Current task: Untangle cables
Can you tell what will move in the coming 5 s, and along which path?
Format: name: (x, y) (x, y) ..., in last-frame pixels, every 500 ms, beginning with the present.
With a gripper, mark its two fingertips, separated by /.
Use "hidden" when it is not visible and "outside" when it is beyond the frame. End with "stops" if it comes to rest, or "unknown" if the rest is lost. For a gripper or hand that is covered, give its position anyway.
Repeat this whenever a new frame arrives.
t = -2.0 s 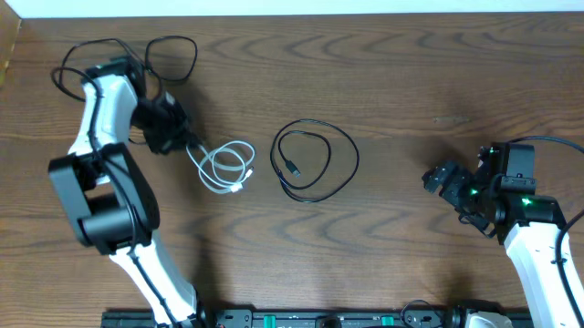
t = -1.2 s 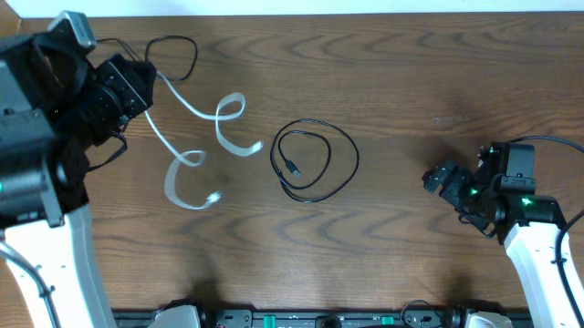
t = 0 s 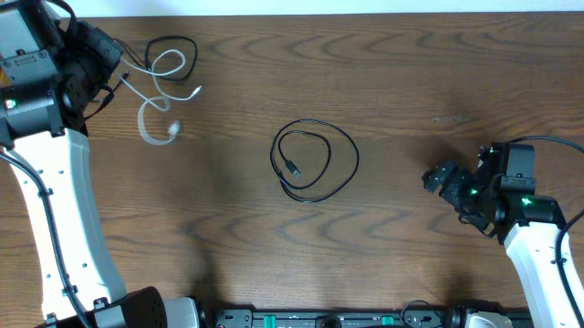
white cable: (153, 91) (108, 142) (62, 160) (62, 156) (71, 148) (67, 151) (72, 161) (72, 163) (70, 161) (69, 160) (51, 155)
robot's left gripper: (107, 47)/(108, 45) (56, 81)/(57, 80) outside (16, 81)/(16, 79) (18, 107)/(20, 105) outside (9, 159)/(25, 147) (15, 171)/(49, 146) (22, 207)/(51, 177) (56, 197)/(60, 192) (15, 173)/(16, 172)

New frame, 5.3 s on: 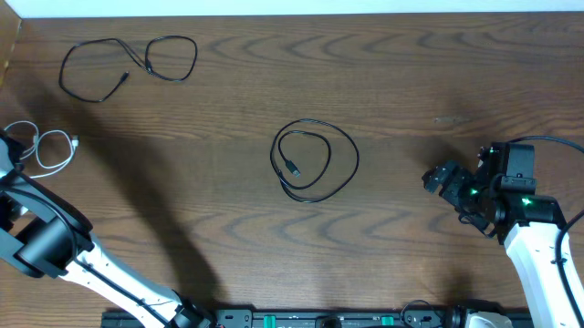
robot's left gripper: outside outside (29, 71)/(46, 38) (258, 94)/(288, 84) (331, 153)/(366, 152) (343, 150)/(372, 148) (345, 153)/(367, 153) (352, 153)/(360, 154) (344, 148)/(354, 148) (348, 148)/(349, 148) (338, 107)/(340, 107)

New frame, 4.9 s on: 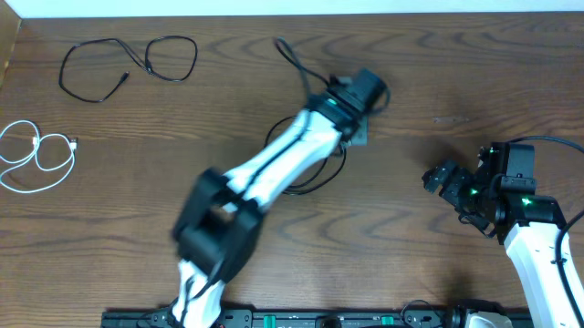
black USB cable: (304, 155) (304, 156) (303, 157) (310, 149) (308, 123) (288, 110) (290, 122) (288, 122) (285, 122) (286, 128) (299, 155)
robot's left gripper: (343, 128)/(344, 128) (310, 118)/(336, 116) (314, 158)/(333, 161) (329, 134)/(330, 134) (293, 85)/(295, 84) (275, 67)/(277, 66) (276, 71)/(277, 70) (259, 64)/(259, 62) (259, 64)/(259, 62) (259, 65)/(259, 62) (236, 97)/(248, 48)
robot's right gripper: (426, 175)/(460, 201) (426, 175)/(460, 201) (426, 175)/(460, 201) (426, 175)/(460, 201) (426, 175)/(460, 201) (420, 148)/(445, 176) (335, 174)/(359, 157) (324, 197)/(339, 158) (319, 187)/(328, 157) (324, 171)/(324, 171) (318, 167)/(318, 167)

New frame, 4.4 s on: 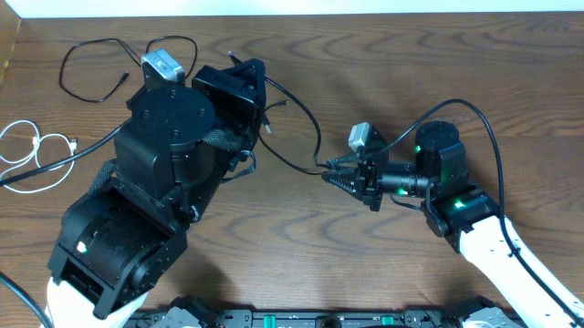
black USB cable: (283, 122) (296, 150) (309, 178) (313, 184) (314, 186) (314, 185) (312, 184) (303, 168) (270, 122) (229, 135) (199, 166)
robot's left gripper: (259, 65)/(259, 62) (250, 83)/(257, 51) (215, 121)/(255, 83) (296, 142)/(329, 116) (314, 138)/(328, 125) (318, 134)/(324, 128) (321, 129)/(322, 128) (283, 114)/(284, 112) (233, 30)/(233, 28) (194, 89)/(194, 87) (160, 101)/(161, 99)
robot's right gripper: (323, 175)/(325, 167) (320, 167)/(320, 167) (317, 156)/(317, 156) (317, 154)/(317, 154) (318, 148)/(318, 148) (318, 147)/(318, 147) (318, 149)/(318, 145) (330, 144)/(337, 142) (380, 164)/(412, 187) (398, 163)/(433, 186) (398, 163)/(433, 186)

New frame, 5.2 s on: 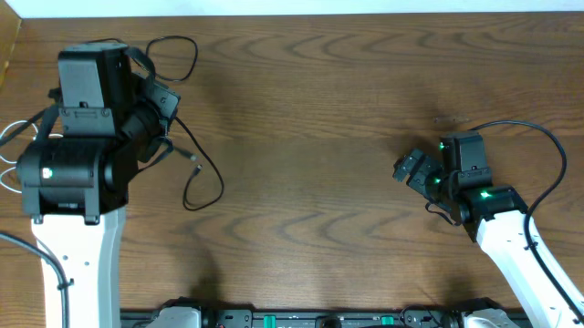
black USB cable: (190, 162) (170, 163) (147, 168) (112, 190) (91, 209) (83, 220) (80, 224) stops
robot's left gripper: (161, 100)/(162, 98) (114, 112)/(115, 110) (80, 139)/(80, 137) (20, 181)/(21, 179) outside outside outside (65, 184)/(81, 166) (93, 172)/(109, 158) (92, 179)/(105, 169) (97, 183)/(107, 175)

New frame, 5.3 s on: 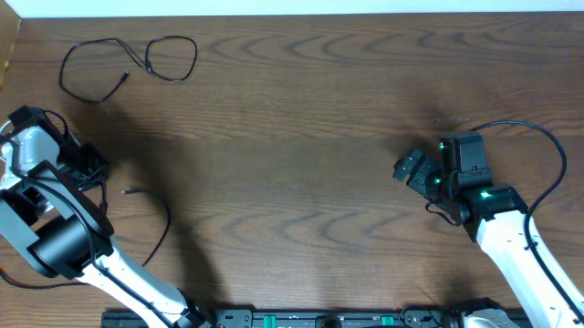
black USB cable: (80, 228) (78, 226) (78, 244) (82, 246) (84, 243) (83, 232) (82, 221) (84, 228) (86, 231) (82, 217) (82, 219)
robot's left gripper: (102, 181)/(103, 180) (68, 162)/(69, 160) (76, 196)/(77, 195) (85, 198)/(86, 197) (82, 170)/(83, 169) (8, 125)/(10, 123) outside outside outside outside outside

